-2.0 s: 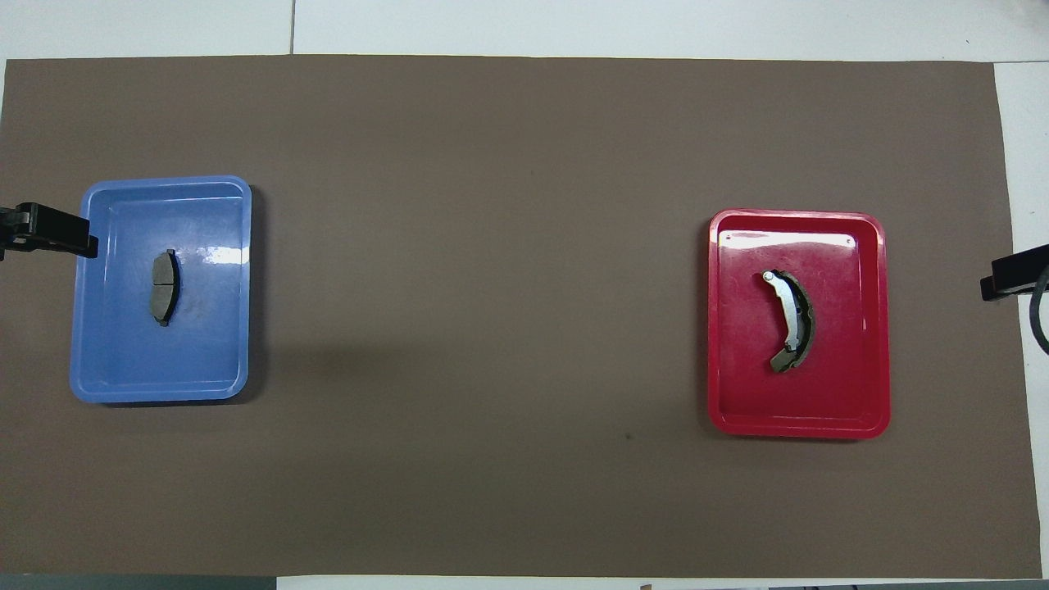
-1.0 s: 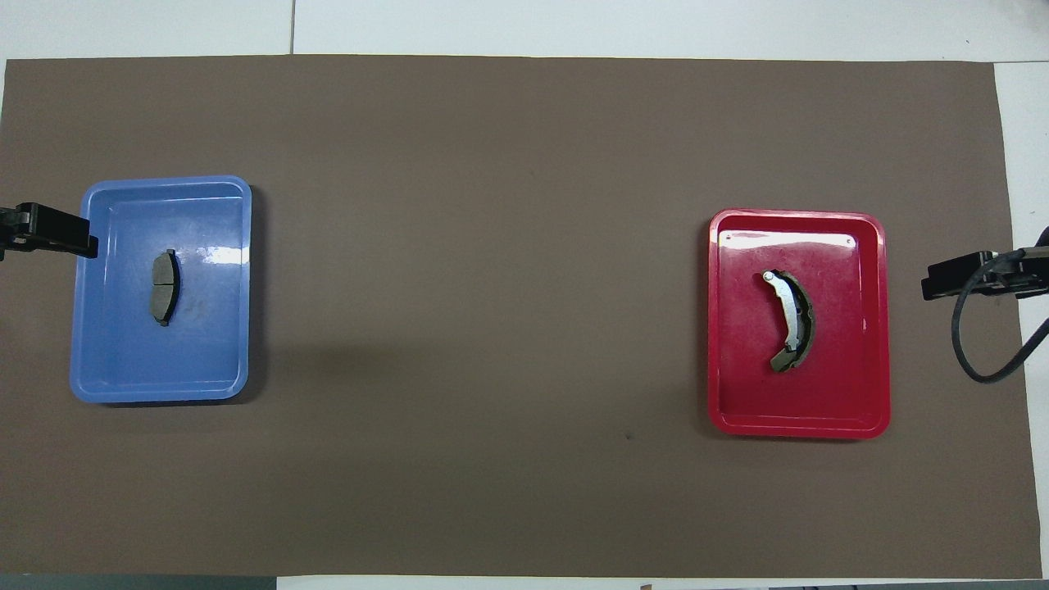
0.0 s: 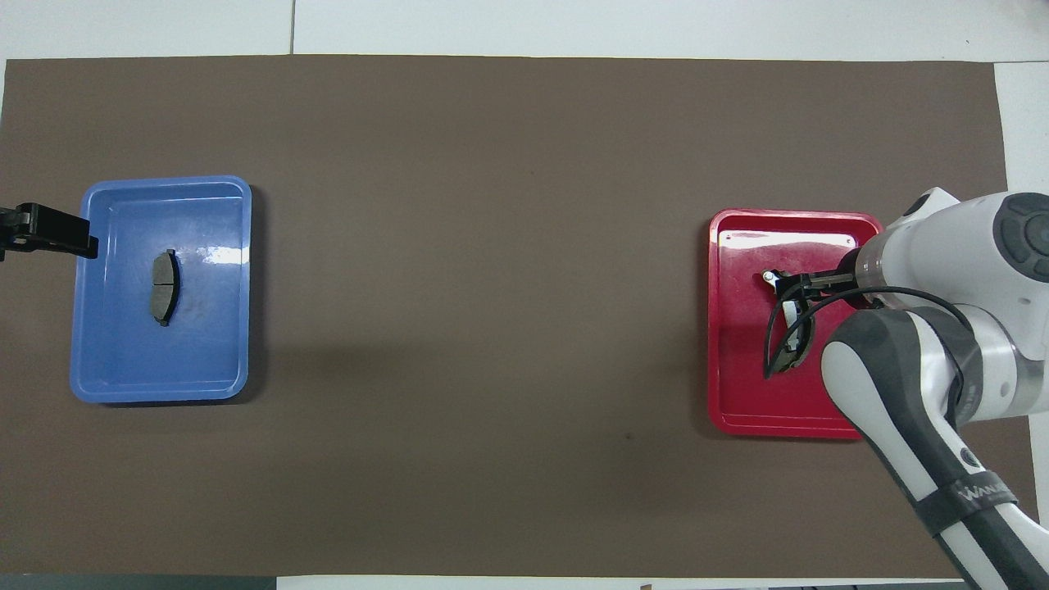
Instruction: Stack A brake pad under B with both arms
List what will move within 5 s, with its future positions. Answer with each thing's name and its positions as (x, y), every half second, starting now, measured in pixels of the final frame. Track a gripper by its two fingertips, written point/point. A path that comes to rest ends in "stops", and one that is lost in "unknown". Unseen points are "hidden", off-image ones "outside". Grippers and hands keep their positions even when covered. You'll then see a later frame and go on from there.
small gray brake pad: (164, 287) (164, 287) (164, 287) (164, 287) (164, 287) (164, 287) (163, 289) (189, 289) (303, 277) (416, 289) (469, 306)
curved brake shoe with white rib: (792, 320) (792, 320) (792, 320) (792, 320) (792, 320) (801, 302) (808, 288) stops
robot's left gripper: (81, 245)/outside (105, 241)/(24, 243) (134, 261)/(63, 258) (153, 278)/(90, 272) (176, 280)/(117, 274) (186, 279)/(129, 275) (176, 283)/(145, 284) (172, 283)/(146, 283) (293, 262)/(267, 263) (433, 280)/(408, 283) (485, 299)/(461, 301)
robot's right gripper: (850, 287)/(784, 292) (837, 299)/(776, 306) (822, 304)/(764, 309) (817, 308)/(764, 315) (801, 311)/(776, 315) (815, 290)/(788, 294) (823, 277)/(794, 281) stops

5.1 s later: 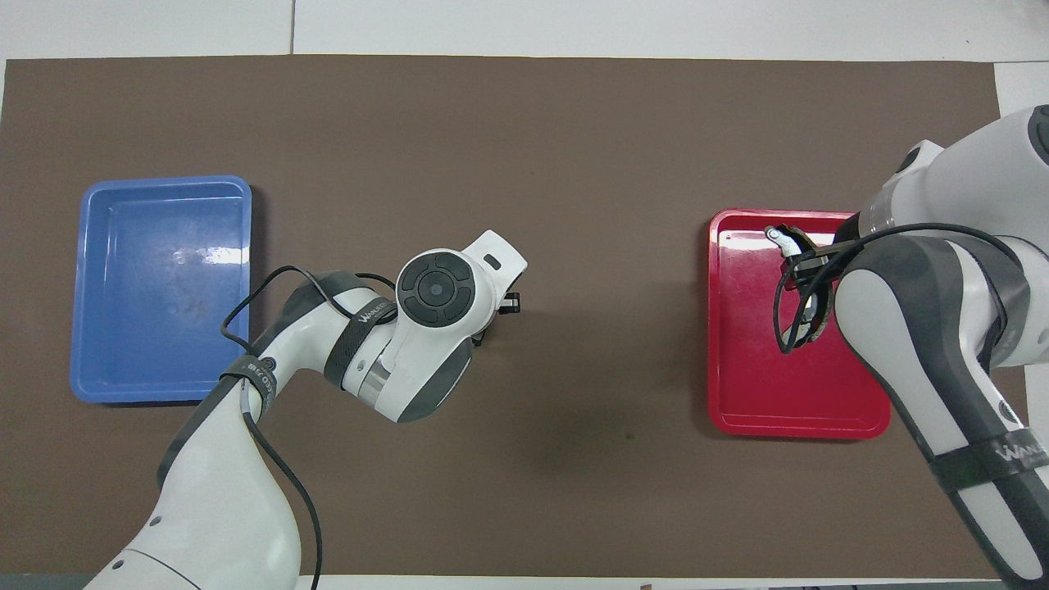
curved brake shoe with white rib: (802, 287) (801, 287) (756, 285) (606, 284) hidden hidden hidden hidden hidden (477, 313) (477, 313)
robot's left gripper: (485, 302)/(461, 303) (496, 301)/(450, 303) (408, 244)/(347, 254) (242, 236)/(173, 244) (81, 236)/outside (26, 239)/outside (46, 243)/outside (70, 239)/outside (67, 240)/outside stops
robot's right gripper: (817, 276)/(788, 281) (817, 276)/(788, 281) (765, 277)/(735, 281) (614, 279)/(583, 282) (494, 284)/(466, 288) (485, 285)/(459, 290) (492, 293)/(467, 298) (498, 299)/(472, 304) (502, 299)/(468, 306) (542, 260)/(479, 269) (816, 234)/(736, 225)

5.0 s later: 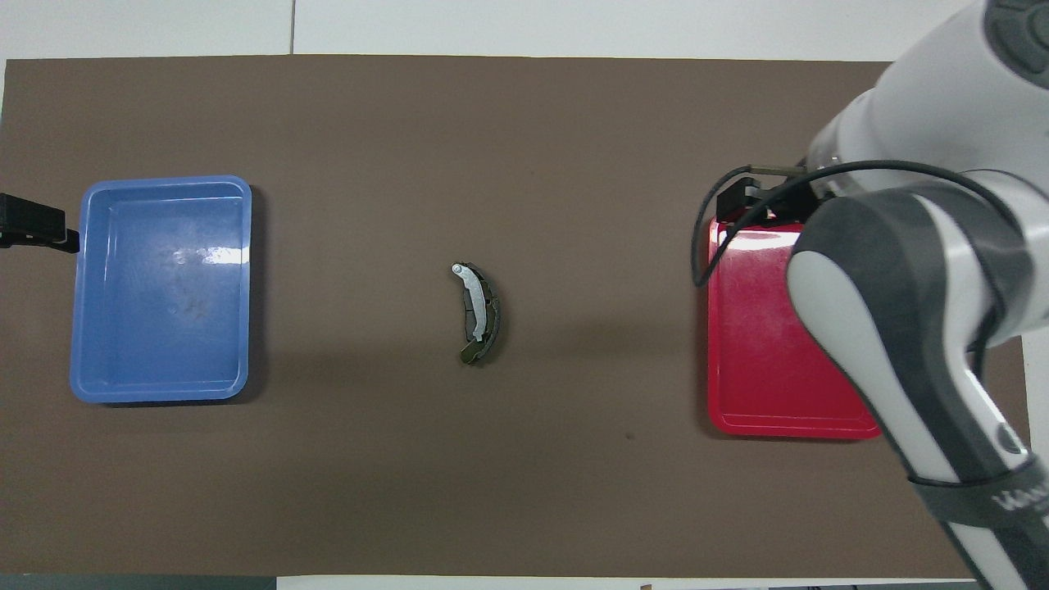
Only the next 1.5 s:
robot's right gripper: (810, 234)/(730, 224) (1046, 274)/(956, 270) outside/(1003, 284) outside/(998, 281)

